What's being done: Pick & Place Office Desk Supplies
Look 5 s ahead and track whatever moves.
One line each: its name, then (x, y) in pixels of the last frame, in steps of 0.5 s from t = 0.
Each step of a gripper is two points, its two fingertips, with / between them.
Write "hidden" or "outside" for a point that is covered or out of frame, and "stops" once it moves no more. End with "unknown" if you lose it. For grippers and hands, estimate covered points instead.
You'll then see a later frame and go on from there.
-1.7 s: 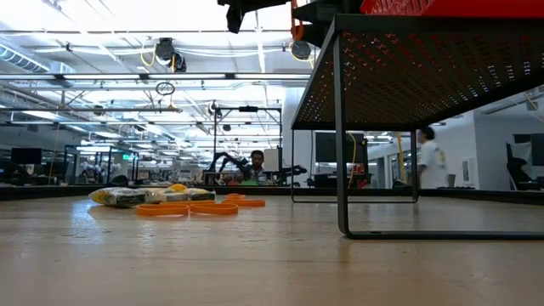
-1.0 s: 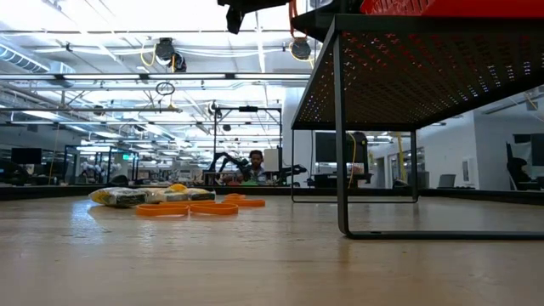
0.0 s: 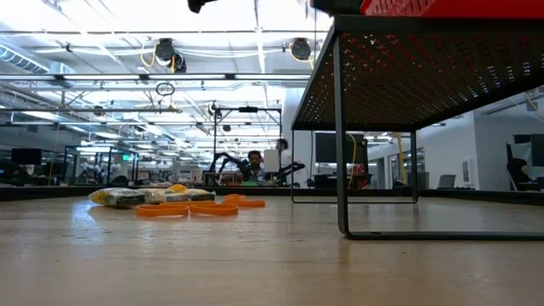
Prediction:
robot's left gripper: outside (244, 23)/(251, 7) (242, 46)/(251, 30) (246, 57)/(256, 42) (248, 57)/(257, 42) (246, 60)/(256, 46) (245, 62)/(255, 48) (245, 62)/(255, 47) (207, 66)/(217, 53) (169, 158)/(183, 152) (166, 193)/(181, 194)
robot's right gripper: (311, 16)/(311, 16) (358, 33)/(358, 33) (360, 51)/(359, 51) (360, 58)/(359, 59) (362, 53)/(357, 64) (360, 72)/(358, 79) (363, 72)/(360, 80) (366, 65)/(365, 74) (371, 58)/(369, 67) stops

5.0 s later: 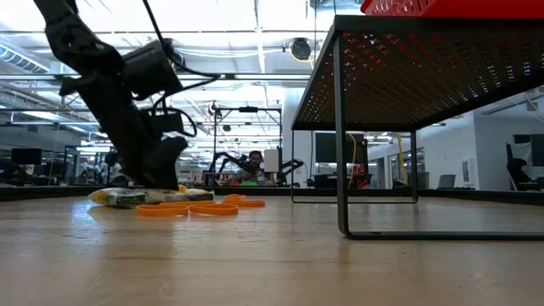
yellow spiral band: (178, 190) (183, 183) (194, 175) (215, 132) (235, 69) (250, 9) hidden hidden hidden hidden (356, 1)
robot's left gripper: (166, 193)/(181, 194) (168, 201)/(177, 201) (182, 186)/(183, 186) (205, 133)/(205, 132) (238, 53)/(239, 52) (246, 11)/(246, 10) outside outside outside outside (322, 3)/outside
robot's right gripper: (371, 58)/(369, 68) (369, 65)/(367, 74) (367, 64)/(365, 73) (367, 64)/(365, 73) (361, 47)/(359, 57) (357, 36)/(355, 48) (353, 24)/(348, 39) (344, 6)/(336, 25) outside/(331, 16) (337, 10)/(336, 11) (340, 4)/(339, 5)

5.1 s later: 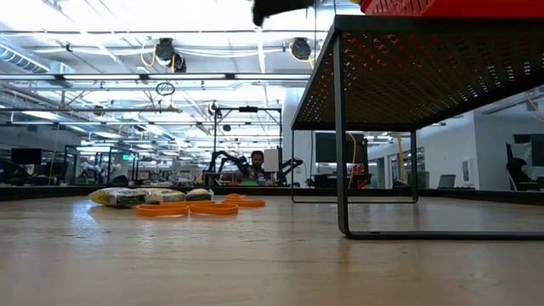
purple spiral band: hidden hidden hidden hidden hidden hidden hidden hidden (149, 180) (176, 160) (227, 93)
robot's left gripper: (314, 1)/outside (265, 23)/outside (220, 58)/(229, 36) (221, 65)/(231, 44) (220, 69)/(230, 48) (181, 118)/(196, 104) (138, 173)/(166, 167) (133, 200)/(163, 200) (139, 204)/(154, 204) (167, 184)/(168, 184) (232, 110)/(233, 109)
robot's right gripper: outside/(341, 1) outside (388, 15)/(386, 17) (389, 13)/(385, 16) (396, 7)/(380, 22) (396, 8)/(380, 22) (395, 8)/(380, 22) (395, 8)/(380, 21) (395, 8)/(380, 22) (395, 8)/(380, 22) (379, 13)/(369, 23)

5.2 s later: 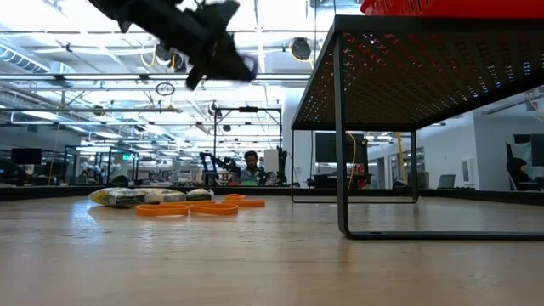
purple spiral band: (246, 66) (271, 6) (281, 6) (295, 12) (300, 12) (300, 15) (300, 18) (312, 15) (335, 9) (351, 4) hidden
robot's left gripper: (252, 81)/(254, 78) (276, 5)/(277, 3) (284, 2)/(285, 0) (306, 9)/(307, 7) (312, 10)/(313, 9) (313, 8)/(314, 5) (312, 13)/(313, 9) (311, 14)/(313, 10) (298, 3)/outside (260, 29)/(268, 10) (262, 36)/(271, 17)
robot's right gripper: (378, 14)/(369, 24) (378, 13)/(369, 24) outside/(354, 4) outside/(313, 8) (312, 3)/(308, 16) (300, 18)/(298, 29) (300, 13)/(299, 19) (300, 20)/(299, 21) (311, 11)/(311, 12) outside outside/(393, 6)

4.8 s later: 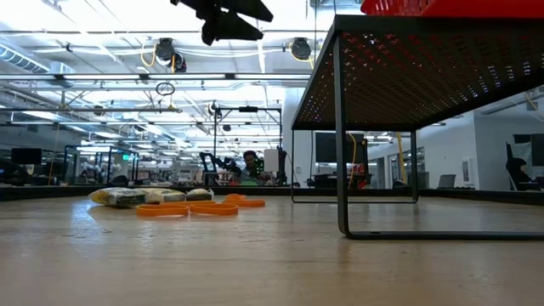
yellow and white snack packet: (174, 196) (174, 196) (174, 196) (175, 196) (176, 196) (190, 179) (222, 91) (253, 3) hidden hidden hidden
robot's left gripper: (262, 36)/(271, 17) (258, 44)/(266, 26) (219, 96)/(235, 80) (193, 171)/(219, 168) (186, 208)/(211, 210) (192, 201)/(203, 202) (233, 102)/(242, 94) (272, 4)/outside outside outside outside
robot's right gripper: outside outside/(387, 12) outside/(387, 11) outside/(387, 10) outside/(387, 10) outside/(387, 10) outside/(366, 4) outside outside outside outside

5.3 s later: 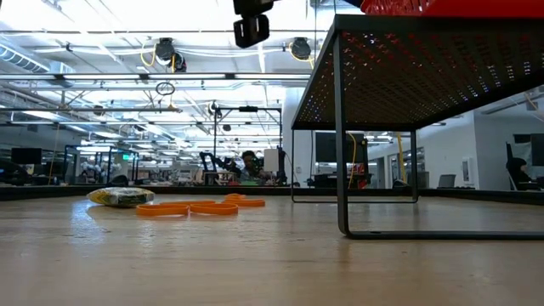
robot's left gripper: outside outside outside outside outside outside outside outside (254, 11)/outside (247, 22)/outside (237, 60)/(241, 31)

